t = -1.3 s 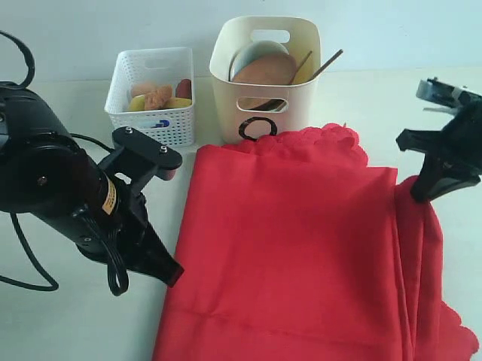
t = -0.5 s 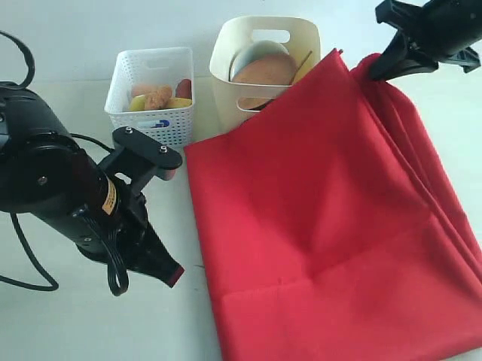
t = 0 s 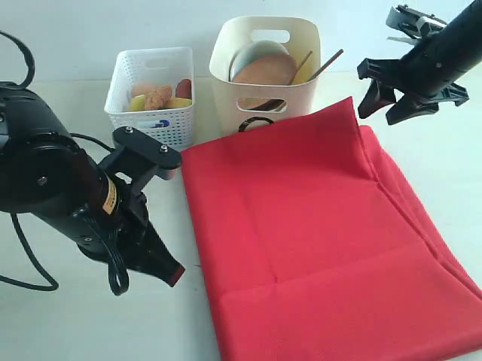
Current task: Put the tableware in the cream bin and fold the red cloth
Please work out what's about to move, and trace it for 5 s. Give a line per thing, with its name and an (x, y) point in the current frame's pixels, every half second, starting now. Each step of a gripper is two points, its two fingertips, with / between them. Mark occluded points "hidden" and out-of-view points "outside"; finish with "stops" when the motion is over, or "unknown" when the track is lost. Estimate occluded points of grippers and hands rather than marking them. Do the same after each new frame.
red cloth: (318, 244) (317, 249) (317, 254) (316, 259) (297, 259) (288, 257) (280, 257) (268, 257) (271, 255) (274, 251) (276, 249)
robot's left gripper: (142, 257)/(144, 258) (236, 266)/(236, 266) (233, 320)/(233, 321) (221, 341)/(221, 342) (198, 318)/(198, 318) (184, 312)/(184, 312) (175, 304)/(175, 304) (149, 296)/(149, 297) (126, 303)/(126, 303) (159, 239)/(160, 239) (162, 234)/(162, 234)
robot's right gripper: (359, 113)/(385, 119) (379, 96)/(380, 96) (373, 189)/(373, 189) (323, 188)/(323, 188) (296, 223)/(296, 223) (267, 350)/(267, 349) (289, 352)/(289, 351) (306, 338)/(306, 338) (352, 356)/(352, 356) (355, 347)/(355, 346) (353, 344)/(353, 343)

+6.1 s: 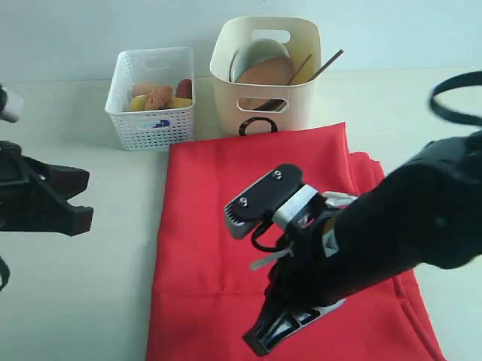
red cloth: (285, 250) (304, 255) (324, 259) (369, 241) (381, 236) (397, 230) (411, 225) (413, 223) (413, 216) (412, 202) (411, 192)
robot's left gripper: (85, 181)/(85, 181) (79, 184)/(80, 184) (79, 184)/(80, 184) (79, 190)/(80, 190) (79, 190)/(80, 190) (79, 192)/(79, 192) (78, 195)/(78, 195) (78, 196)/(78, 196) stops
robot's right gripper: (274, 301)/(274, 301) (338, 344)/(338, 344) (279, 264)/(280, 264) (387, 268)/(387, 268) (375, 158)/(375, 158) (369, 211)/(370, 211) (427, 195)/(427, 195) (473, 138)/(474, 138) (432, 237)/(432, 237) (403, 182)/(403, 182) (437, 181)/(438, 181)

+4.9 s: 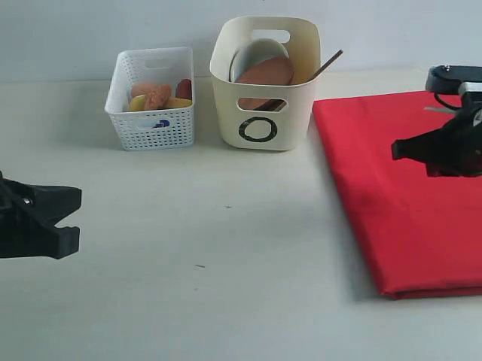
red cloth: (411, 192) (411, 191) (409, 174) (406, 158) (402, 146) (393, 152) (391, 143) (389, 138) stops
robot's left gripper: (77, 198)/(77, 198) (75, 202)/(75, 202) (75, 202)/(75, 202) (75, 202)/(75, 202) (75, 201)/(76, 201) (75, 201)/(76, 201) (75, 201)/(76, 201) (75, 201)/(76, 201) (78, 195)/(79, 195) (84, 182)/(84, 182) (84, 182)/(84, 182)
robot's right gripper: (430, 170)/(430, 170) (434, 210)/(435, 210) (407, 178)/(407, 178) (408, 148)/(408, 148) (378, 152)/(378, 152) (391, 139)/(391, 139) (388, 127)/(388, 127) (387, 105)/(387, 105) (431, 60)/(431, 60) (439, 113)/(440, 113) (473, 215)/(474, 215)

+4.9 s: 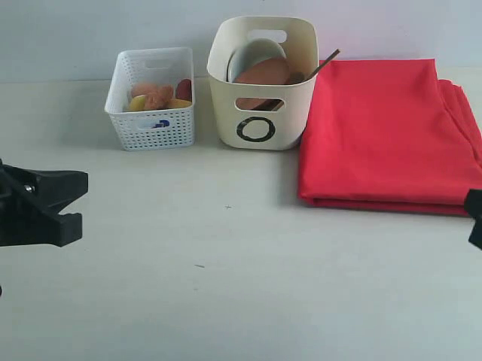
robot's left gripper: (84, 182)/(84, 182) (84, 182)/(84, 182) (84, 182)/(84, 182) (71, 202)/(72, 202) outside outside outside outside stops
robot's right gripper: (469, 200)/(469, 200) outside outside stops

